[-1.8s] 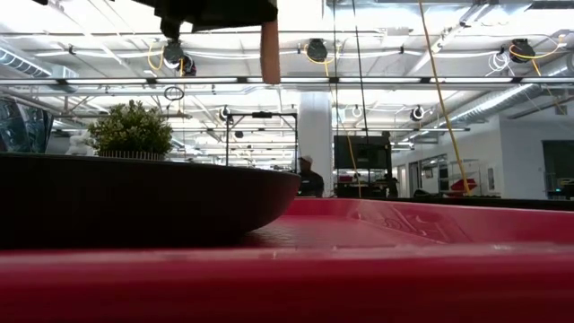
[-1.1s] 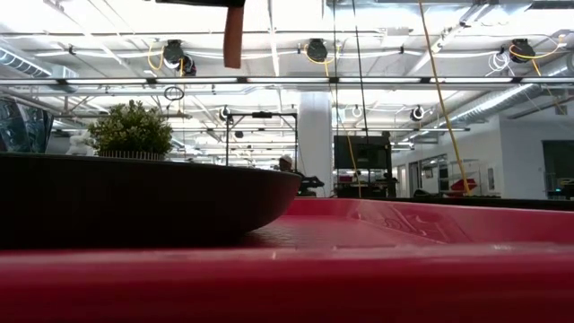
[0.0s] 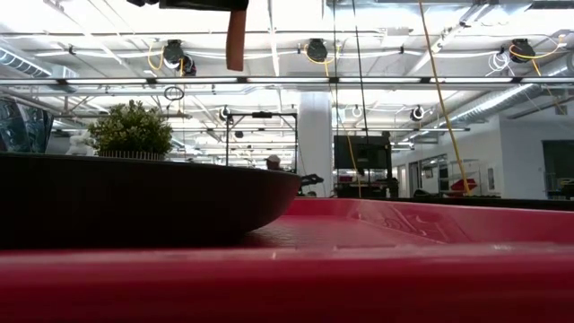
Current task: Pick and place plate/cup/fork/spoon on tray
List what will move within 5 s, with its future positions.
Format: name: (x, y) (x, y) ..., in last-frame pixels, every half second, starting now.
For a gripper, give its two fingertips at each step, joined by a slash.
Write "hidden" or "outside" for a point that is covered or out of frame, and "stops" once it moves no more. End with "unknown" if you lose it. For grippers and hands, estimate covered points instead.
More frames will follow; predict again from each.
fork with orange handle: (237, 30) (243, 5) hidden (395, 65) (386, 121) (382, 145) (346, 165) (319, 188) (309, 206) (306, 224) (306, 228)
dark round plate: (135, 199) (135, 199) (135, 199) (135, 199) (135, 199) (122, 201) (113, 202) stops
robot's left gripper: (240, 12)/(247, 11) outside outside outside (31, 196)/outside outside outside outside outside outside outside
robot's right gripper: outside outside outside (309, 21)/(314, 27) (340, 93)/(346, 97) (331, 112)/(336, 115) (308, 131)/(314, 133) (296, 161)/(302, 164) (286, 172)/(295, 176) (283, 171)/(304, 180) (272, 143)/(290, 156)

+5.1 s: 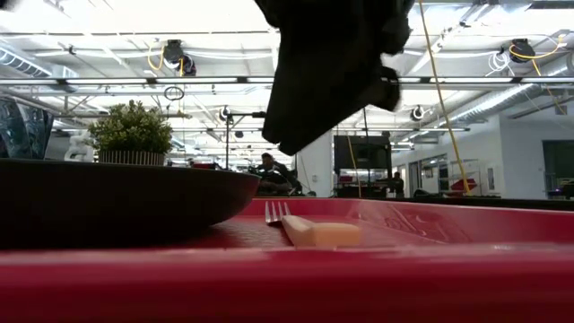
robot's left gripper: (16, 32)/(4, 30) (204, 59)/(203, 59) (272, 93)/(272, 94) (285, 153)/(288, 159) (293, 178)/(291, 185) (280, 184)/(281, 189) (271, 203)/(270, 209) (270, 207)/(269, 208) (275, 207)/(275, 207) (293, 205)/(294, 206) (317, 194)/(320, 199)
robot's right gripper: (269, 141)/(283, 150) (325, 124)/(330, 124) (456, 89)/(448, 88) (530, 66)/(521, 60) (535, 84)/(530, 83) (539, 92)/(534, 93) (536, 88)/(530, 89) (537, 87)/(532, 88) (534, 85)/(529, 87) (522, 85)/(518, 88) (522, 79)/(517, 82)

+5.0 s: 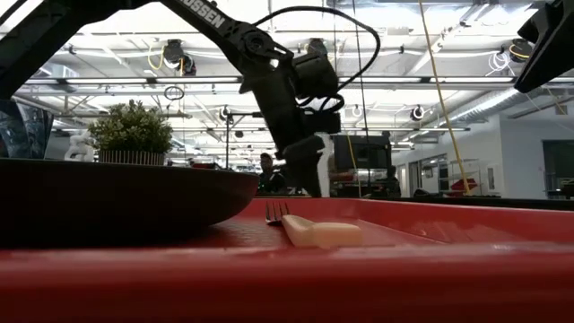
spoon with teal handle: hidden hidden hidden (343, 108) (386, 34) (396, 27) (405, 23) (406, 26) (404, 29) (405, 26) (449, 61)
robot's left gripper: (317, 194)/(320, 199) (313, 220)/(314, 225) (321, 204)/(321, 205) (351, 109)/(351, 109) (407, 7)/(407, 6) outside outside outside outside outside (409, 25)/(416, 14)
robot's right gripper: (522, 79)/(517, 82) (528, 80)/(522, 83) (489, 69)/(487, 72) (408, 100)/(411, 105) (399, 75)/(404, 91) (396, 42)/(397, 65) (387, 34)/(387, 58) (387, 42)/(387, 48) (387, 46)/(387, 46) (390, 41)/(390, 41) (441, 98)/(441, 98)

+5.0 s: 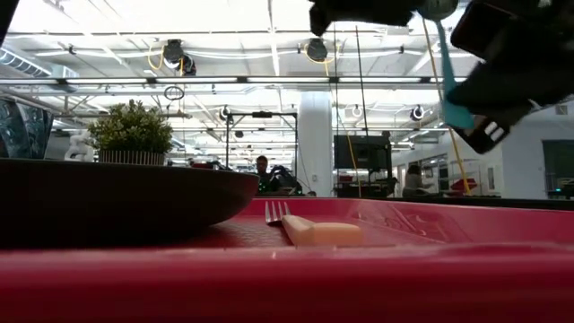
spoon with teal handle: (449, 61) (498, 79) (499, 77) (497, 57) (457, 50) (407, 47) (358, 45) (361, 39) (357, 50) stops
robot's left gripper: (409, 25)/(416, 14) (469, 71)/(486, 59) (479, 92)/(521, 63) (505, 56)/(512, 51) (475, 32)/(476, 32) (382, 66)/(382, 66) (365, 55)/(365, 55) (368, 49)/(368, 49) (363, 60)/(363, 60) stops
robot's right gripper: (441, 98)/(441, 98) (498, 106)/(498, 106) (497, 101)/(497, 101) (487, 62)/(487, 62) (458, 48)/(446, 69) (416, 24)/(415, 41) outside (369, 3)/(375, 16) (369, 1)/(373, 11) (371, 9)/(371, 9) (362, 7)/(367, 18)

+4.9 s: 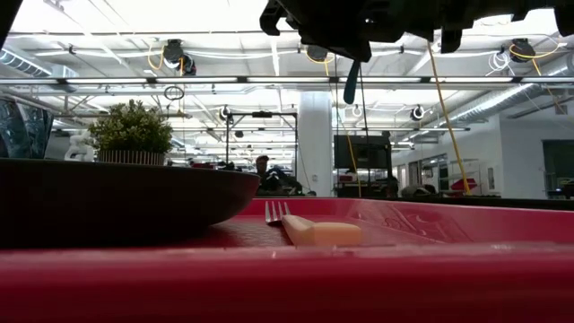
spoon with teal handle: (360, 50) (364, 49) (368, 33) (371, 16) (371, 18) (347, 23) (348, 48) (347, 38) (348, 50) (351, 54) (356, 57)
robot's left gripper: (365, 60)/(365, 60) (370, 57)/(371, 57) (362, 37)/(383, 35) (365, 20)/(387, 13) (372, 37)/(374, 36) (343, 41)/(343, 41) (346, 70)/(347, 70) (348, 54)/(349, 54) (348, 69)/(349, 69) (352, 80)/(353, 80) (353, 77)/(354, 77)
robot's right gripper: (363, 5)/(367, 14) (363, 12)/(365, 15) (367, 8)/(367, 8) outside outside outside/(387, 8) outside/(390, 13) (375, 7)/(383, 24) (369, 14)/(377, 29) (369, 12)/(377, 27) (372, 16)/(375, 21)

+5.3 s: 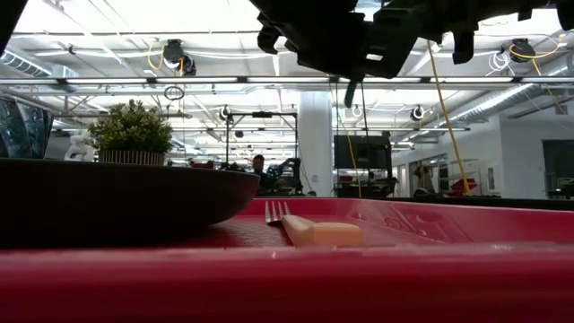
spoon with teal handle: (359, 58) (354, 51) (349, 44) (332, 52) (339, 121) (406, 179) (390, 201) (376, 203) (374, 208) (364, 215) (353, 222)
robot's left gripper: (359, 78)/(362, 79) (340, 6)/(365, 2) outside outside outside outside outside stops
robot's right gripper: (374, 19)/(374, 19) (377, 11)/(378, 11) outside outside (297, 99)/(297, 99) (337, 146)/(338, 146) (349, 189)/(349, 190) (340, 190)/(341, 190) (349, 207)/(350, 207) (337, 206)/(338, 206) (331, 205)/(345, 209)

